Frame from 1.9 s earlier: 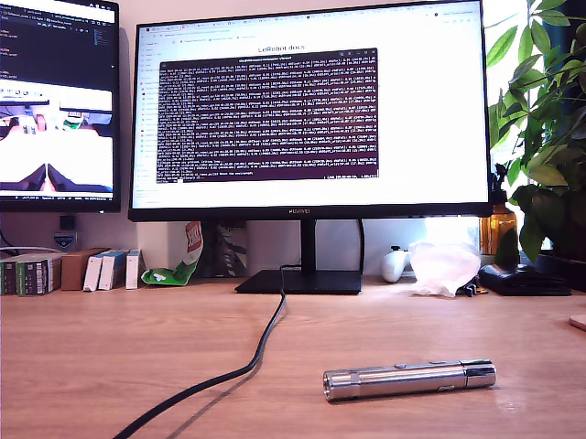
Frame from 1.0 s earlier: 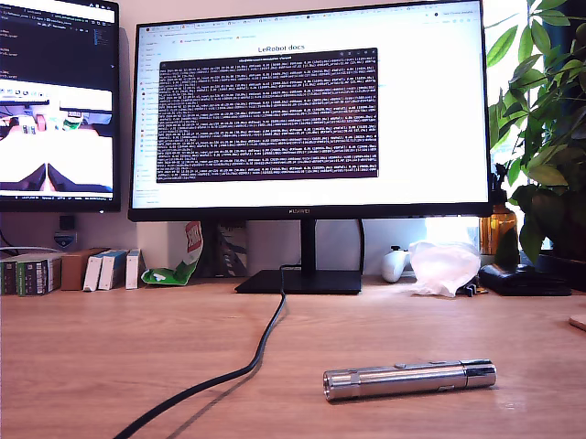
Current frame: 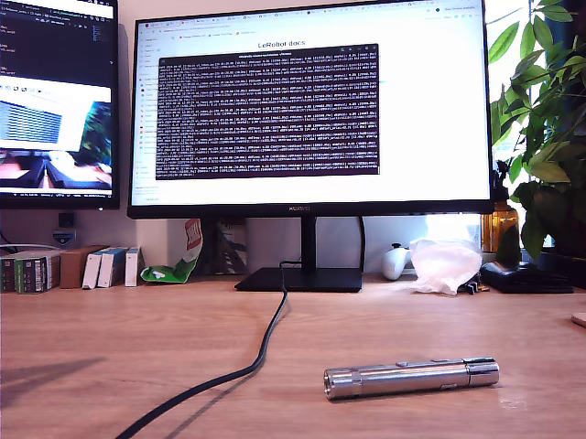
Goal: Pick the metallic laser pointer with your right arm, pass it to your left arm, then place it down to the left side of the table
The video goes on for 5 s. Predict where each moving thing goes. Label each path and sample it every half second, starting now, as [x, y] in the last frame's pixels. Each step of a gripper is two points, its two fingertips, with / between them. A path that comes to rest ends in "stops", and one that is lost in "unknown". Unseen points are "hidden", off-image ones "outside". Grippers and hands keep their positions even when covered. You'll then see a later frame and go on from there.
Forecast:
silver metallic laser pointer: [411, 379] [411, 379] [411, 379] [411, 379] [413, 379] [411, 372] [380, 336] [278, 102] hidden hidden hidden
left gripper: outside [30, 117]/[33, 112] [34, 119]/[37, 112] [34, 119]/[37, 112] [34, 119]/[37, 112] [36, 111]/[39, 103] [46, 83]/[48, 74] outside outside outside outside
right gripper: outside [472, 138]/[482, 147] [440, 260]/[452, 266] [404, 327]/[420, 338] [399, 361]/[416, 376] [392, 365]/[405, 383] [367, 332]/[374, 347] [272, 91]/[266, 97] outside outside outside

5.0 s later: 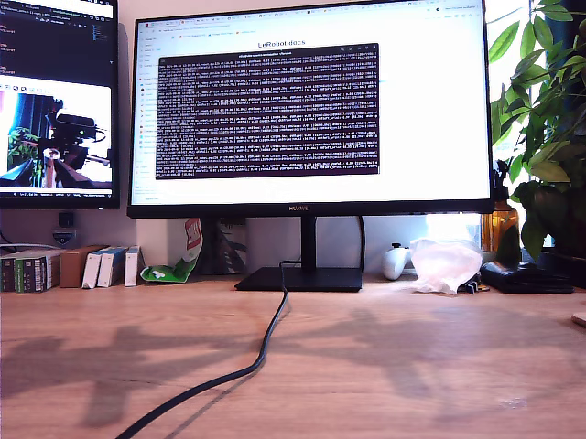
silver metallic laser pointer: hidden hidden hidden hidden hidden [146, 5] [128, 76] [92, 145] [45, 226] [22, 300] [25, 332]
left gripper: outside outside outside outside outside outside [119, 53]/[132, 57] [104, 100]/[115, 105] [63, 218]/[76, 216] [39, 312]/[54, 303] [39, 334]/[56, 325]
right gripper: outside outside outside [353, 33]/[358, 37] [441, 102]/[446, 106] [521, 140]/[527, 144] outside outside outside outside outside

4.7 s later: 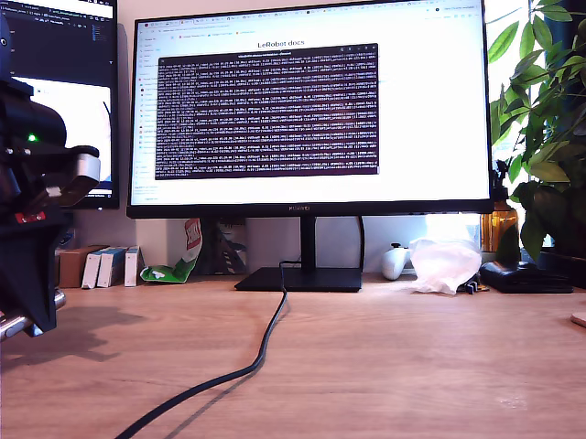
silver metallic laser pointer: [20, 323] [28, 338] [32, 348] [32, 348] [32, 348] [32, 348] [32, 348] [32, 348] [32, 348] [32, 348] [35, 353]
left gripper: [37, 336]/[52, 326] [41, 333]/[58, 324] [67, 297]/[80, 291] [112, 229]/[118, 224] outside outside outside outside outside outside outside

